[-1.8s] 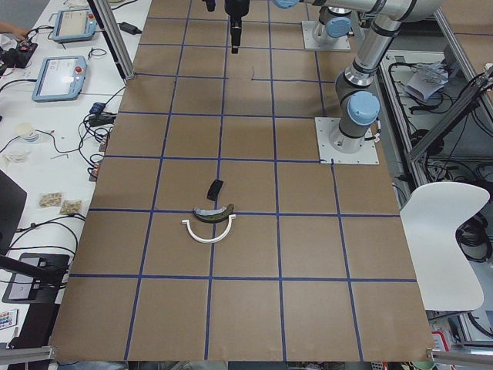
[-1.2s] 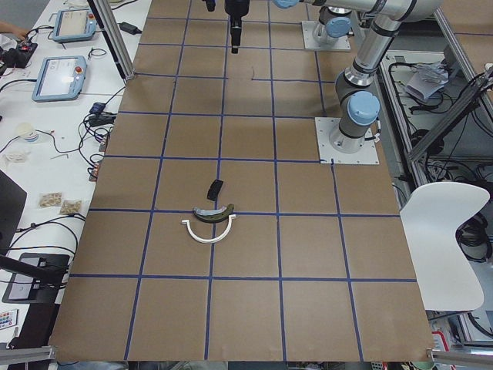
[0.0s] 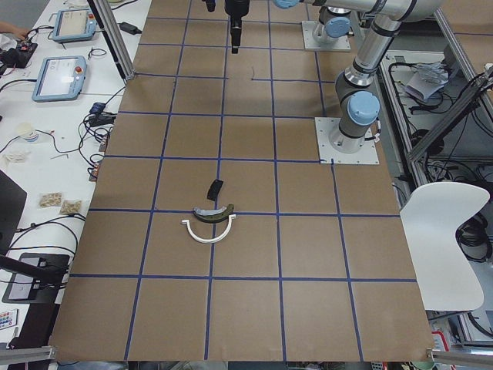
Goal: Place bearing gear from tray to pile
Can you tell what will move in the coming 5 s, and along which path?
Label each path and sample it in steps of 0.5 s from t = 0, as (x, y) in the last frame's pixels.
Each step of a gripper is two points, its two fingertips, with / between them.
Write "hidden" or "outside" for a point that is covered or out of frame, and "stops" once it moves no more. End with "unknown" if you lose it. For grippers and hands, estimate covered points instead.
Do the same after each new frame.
robot's right gripper: outside outside outside outside outside outside outside outside outside outside (233, 16)/(232, 15)

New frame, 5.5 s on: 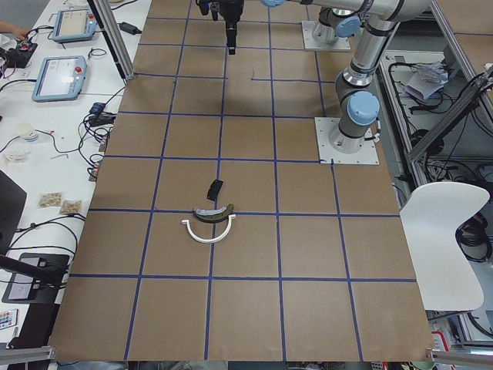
robot's left gripper: (232, 55)/(232, 39) (232, 55)/(232, 39) (233, 55)/(232, 39) (233, 56)/(233, 40) (235, 55)/(234, 39) (235, 53)/(231, 38) (232, 65)/(226, 53) (232, 77)/(227, 67) (236, 84)/(232, 73) (235, 84)/(232, 76) (232, 81)/(232, 79)
robot's right gripper: (231, 48)/(231, 46) (232, 71)/(232, 69) (234, 76)/(233, 73) (231, 69)/(229, 58) (228, 30)/(224, 18) outside outside outside outside outside outside

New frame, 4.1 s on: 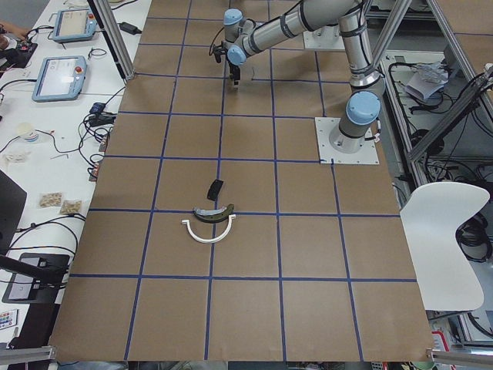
small black bearing gear: (231, 77) (230, 76) (230, 74) (223, 88) (220, 120) (230, 158) (235, 177) stops
robot's left gripper: (236, 85)/(232, 74) (234, 83)/(232, 77) (231, 79)/(231, 77) (223, 83)/(223, 81) (218, 129)/(218, 127) (232, 173)/(233, 170) (238, 178)/(238, 175) (230, 181)/(231, 165) (219, 155)/(219, 138) (218, 130)/(216, 114) (219, 119)/(216, 104)
robot's right gripper: outside outside outside outside outside outside outside (228, 26)/(229, 23) (229, 61)/(229, 57) (233, 73)/(233, 70) (234, 78)/(233, 73)

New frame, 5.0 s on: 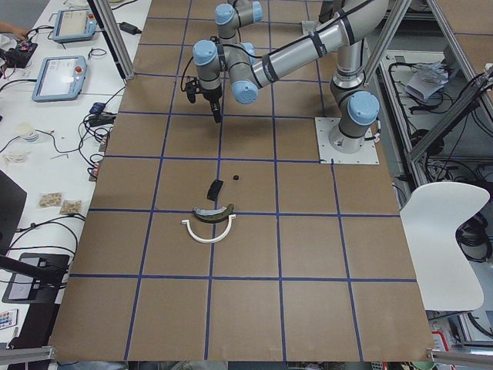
small black bearing gear: hidden hidden hidden (233, 82) (233, 82) (233, 82) (230, 84) (224, 87) (226, 113) (230, 143) (233, 170)
robot's left gripper: (219, 121)/(216, 106) (223, 104)/(221, 90) (229, 88)/(228, 75) (234, 81)/(233, 69) (233, 84)/(231, 73) (233, 86)/(232, 77) (233, 85)/(233, 81) (225, 90)/(225, 86) (224, 130)/(225, 125) (233, 167)/(234, 161) (235, 170)/(236, 164)
robot's right gripper: (234, 78)/(234, 74) (229, 65)/(229, 53) (230, 23)/(232, 12) outside outside outside outside outside outside outside outside

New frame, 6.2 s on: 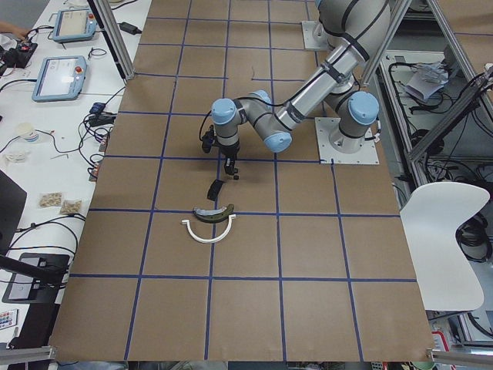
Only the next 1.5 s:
robot's left gripper: (232, 173)/(234, 159) (220, 140)/(223, 123) (216, 69)/(216, 54) (234, 54)/(233, 38)

